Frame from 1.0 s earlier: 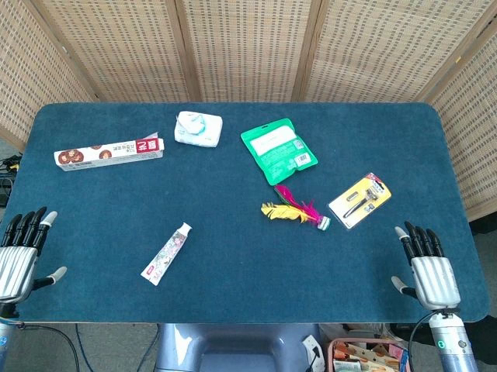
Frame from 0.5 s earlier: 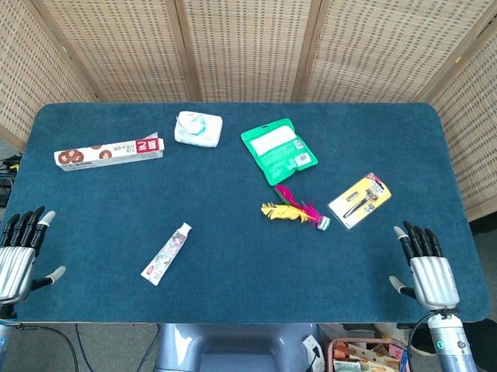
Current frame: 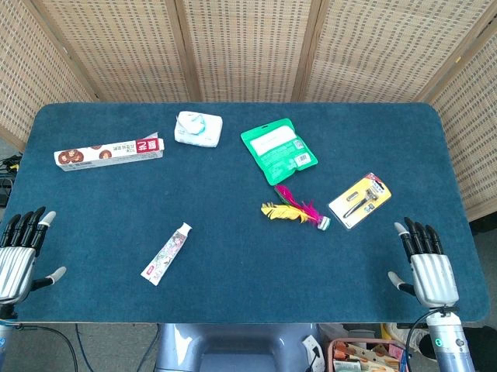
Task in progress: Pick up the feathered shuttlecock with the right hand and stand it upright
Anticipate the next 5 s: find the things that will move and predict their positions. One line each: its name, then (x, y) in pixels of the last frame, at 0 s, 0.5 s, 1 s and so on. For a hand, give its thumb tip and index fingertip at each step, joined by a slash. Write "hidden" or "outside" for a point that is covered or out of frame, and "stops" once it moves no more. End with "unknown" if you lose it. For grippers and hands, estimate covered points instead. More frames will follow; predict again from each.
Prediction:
right robot hand: (389, 272)/(395, 223) (367, 246)/(370, 202) (316, 219)/(314, 195) (286, 209)/(284, 188) (280, 202)/(280, 183) (281, 201)/(282, 182) (283, 200)/(284, 182) (284, 202)/(286, 183) (284, 202)/(286, 186) stops

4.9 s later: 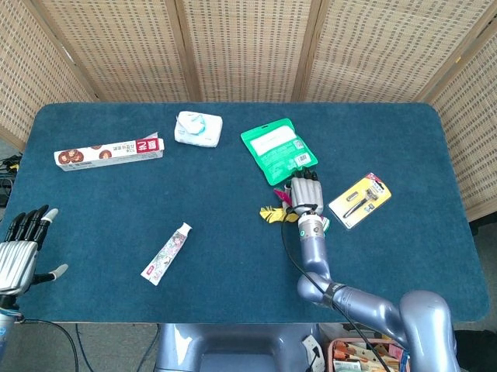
feathered shuttlecock: (296, 211) (299, 207) (301, 208) (302, 198) (317, 195) (326, 195) (324, 198) (324, 202) (330, 205) (342, 210) (349, 212)
left robot hand: (68, 265)/(57, 209) (68, 266)/(59, 210) (68, 266)/(58, 210) (70, 267)/(61, 211) (73, 269)/(66, 213) stops
right robot hand: (283, 202)/(286, 189) (287, 199)/(290, 188) (288, 199)/(290, 189) (297, 188)/(297, 175) (320, 188)/(325, 179) (334, 189)/(343, 181) (332, 194)/(341, 188) (332, 199)/(341, 193) (338, 202)/(347, 196) (346, 205)/(350, 194) (363, 204)/(376, 184)

